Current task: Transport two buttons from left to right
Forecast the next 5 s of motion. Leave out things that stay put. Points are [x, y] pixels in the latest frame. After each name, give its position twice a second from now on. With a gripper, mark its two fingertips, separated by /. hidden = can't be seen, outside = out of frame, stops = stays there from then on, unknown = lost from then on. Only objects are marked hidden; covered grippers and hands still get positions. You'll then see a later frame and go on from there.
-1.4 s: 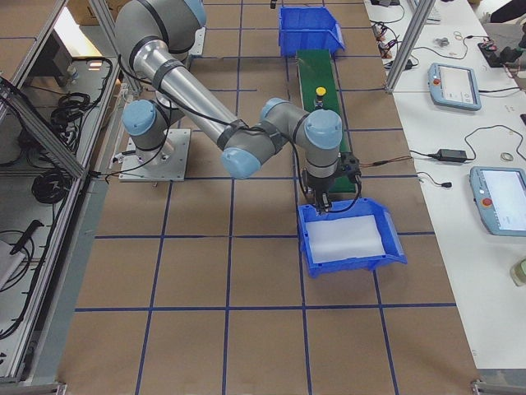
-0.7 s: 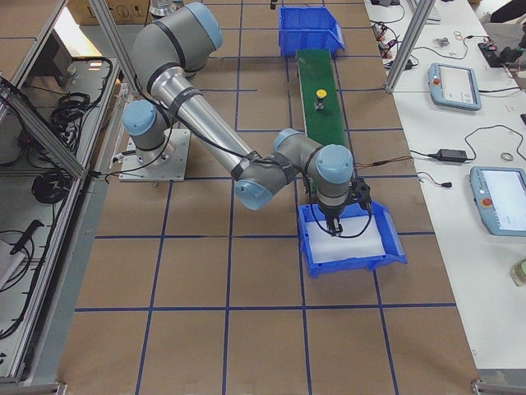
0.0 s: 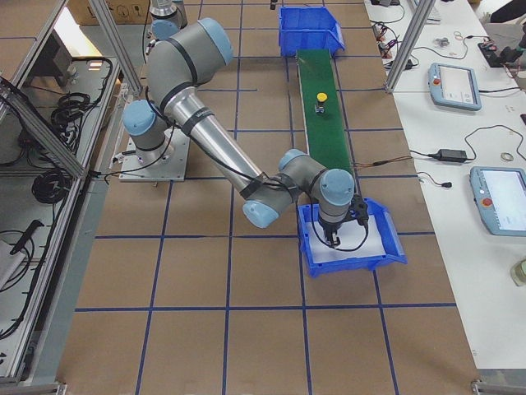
yellow push button: [321, 103] [321, 105] [321, 106] [321, 108] hidden [322, 116] [322, 117] [323, 119] [323, 120] [323, 123] [323, 126]
robot's right gripper: [327, 230]/[329, 240] [326, 231]/[328, 241] [325, 222]/[332, 247] [322, 202]/[327, 228] [322, 142]/[326, 164] [322, 109]/[325, 128] [320, 106]/[322, 125] [321, 108]/[324, 127] [327, 110]/[329, 128] [328, 107]/[330, 125] [326, 112]/[328, 130]

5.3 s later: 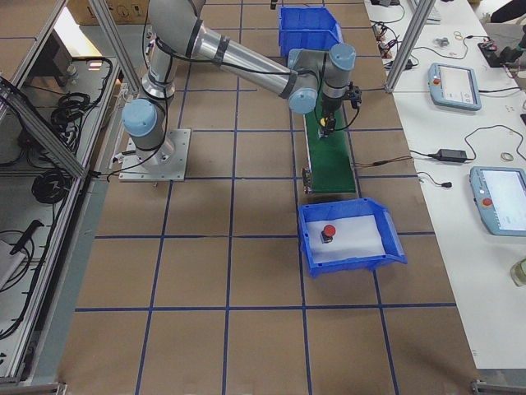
yellow push button: [324, 128] [327, 129] [331, 130] [338, 156] [346, 188] [354, 219] [353, 228] [350, 231] [347, 235] stops
robot's right gripper: [324, 116]/[326, 133] [324, 120]/[326, 134] [328, 125]/[330, 131] [343, 150]/[345, 158] [349, 193]/[350, 203] [355, 218]/[356, 228] [350, 223]/[350, 233] [348, 225]/[348, 234] [349, 224]/[349, 236] [351, 210]/[351, 235] [329, 162]/[330, 186]

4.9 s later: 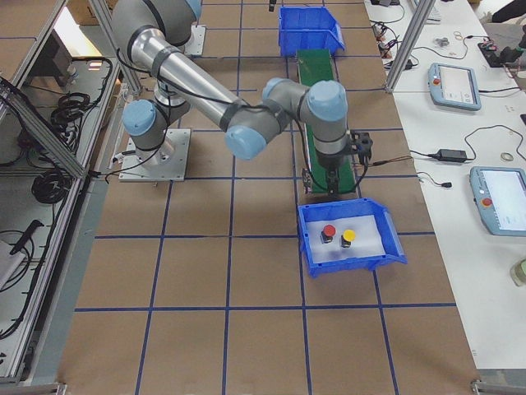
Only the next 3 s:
robot's left gripper: [273, 0]/[273, 11] [273, 0]/[273, 11] outside/[273, 9] outside/[274, 3] stops
robot's right gripper: [334, 172]/[335, 197] [308, 116]/[312, 135] [295, 74]/[303, 89] [287, 54]/[290, 71] [293, 54]/[294, 71] stops

